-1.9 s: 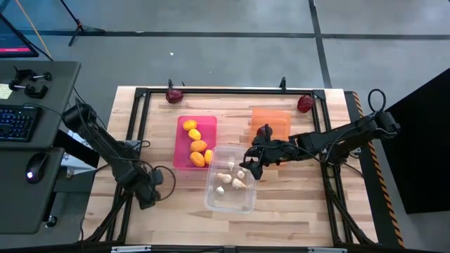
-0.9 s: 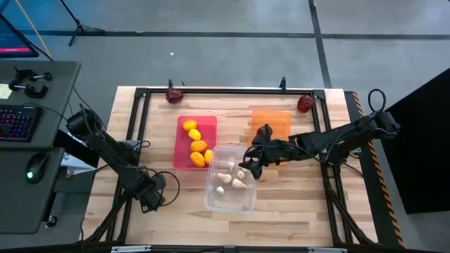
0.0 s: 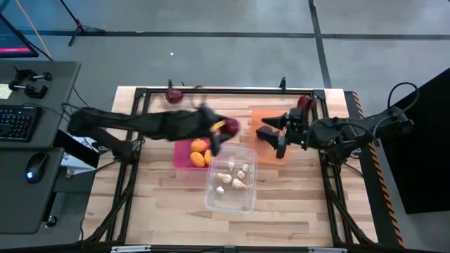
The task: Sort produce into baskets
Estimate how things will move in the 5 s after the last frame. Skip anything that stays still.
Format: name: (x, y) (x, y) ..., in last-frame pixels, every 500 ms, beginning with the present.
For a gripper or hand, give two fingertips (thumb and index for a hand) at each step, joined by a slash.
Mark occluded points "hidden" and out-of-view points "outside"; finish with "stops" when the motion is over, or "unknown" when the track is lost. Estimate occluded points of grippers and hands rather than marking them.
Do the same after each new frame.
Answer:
red onion: (229, 127) (246, 137) (262, 146) (271, 149) (278, 150) stops
red onion: (174, 96) (174, 96) (174, 96) (174, 96) (174, 96) (174, 96) (174, 96) (180, 96) (219, 109) (246, 122) (255, 136)
robot's left gripper: (226, 119)/(232, 133) (250, 116)/(257, 124) (264, 124)/(271, 135) (234, 111)/(239, 125) (177, 91)/(190, 98) (168, 86)/(180, 94) (167, 96)/(178, 104) (173, 97)/(181, 103) (205, 81)/(210, 90) (256, 126)/(257, 138) (262, 129)/(264, 141)
robot's right gripper: (257, 131)/(262, 120) (259, 122)/(266, 112) (261, 123)/(270, 112) (266, 117)/(276, 107) (270, 99)/(282, 94) (263, 97)/(274, 94) (255, 106)/(266, 101) (257, 108)/(267, 102) (275, 102)/(285, 96) (280, 96)/(291, 91) (280, 96)/(291, 92)

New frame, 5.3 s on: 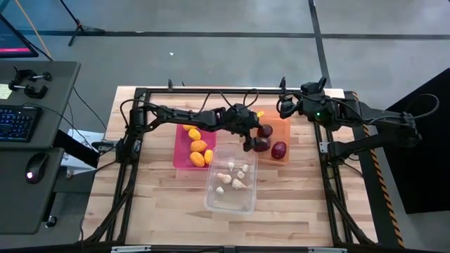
robot's left gripper: (262, 128)/(264, 142) (243, 100)/(245, 116) (207, 100)/(213, 113) (200, 97)/(205, 111) (197, 91)/(203, 105) (195, 89)/(201, 102) (195, 88)/(201, 102) (195, 89)/(202, 102) (199, 95)/(202, 109) (186, 71)/(190, 87) (194, 86)/(191, 98)
robot's right gripper: (280, 96)/(291, 92) (290, 90)/(302, 92) (298, 102)/(308, 108) (295, 100)/(304, 106) (294, 95)/(305, 104) (288, 99)/(300, 109) (300, 99)/(311, 111) (300, 100)/(312, 109) (300, 105)/(311, 110) (281, 93)/(293, 96) (271, 118)/(285, 116)

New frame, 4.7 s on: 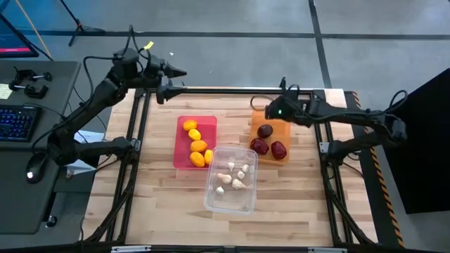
red onion: hidden hidden (282, 134) (279, 129) (277, 125) stops
robot's left gripper: (186, 74)/(187, 89) (200, 94)/(198, 105) (204, 111)/(206, 120) (190, 101)/(190, 116) (173, 105)/(171, 119) (177, 118)/(174, 127) (172, 117)/(171, 125) (173, 119)/(174, 128) stops
robot's right gripper: (272, 107)/(285, 108) (278, 122)/(293, 119) (272, 130)/(285, 123) (269, 130)/(284, 124) (257, 123)/(272, 117) (262, 141)/(273, 133) (278, 154)/(286, 146) (272, 152)/(274, 147) (272, 148)/(272, 148) (276, 149)/(276, 149) (277, 153)/(277, 153)

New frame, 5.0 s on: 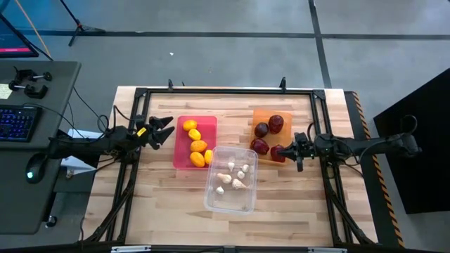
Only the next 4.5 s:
human hand: outside outside outside outside outside outside (6, 179)/(15, 173) (22, 165)/(36, 154) stops
robot's right gripper: (277, 153)/(277, 153) (283, 146)/(283, 146) stops

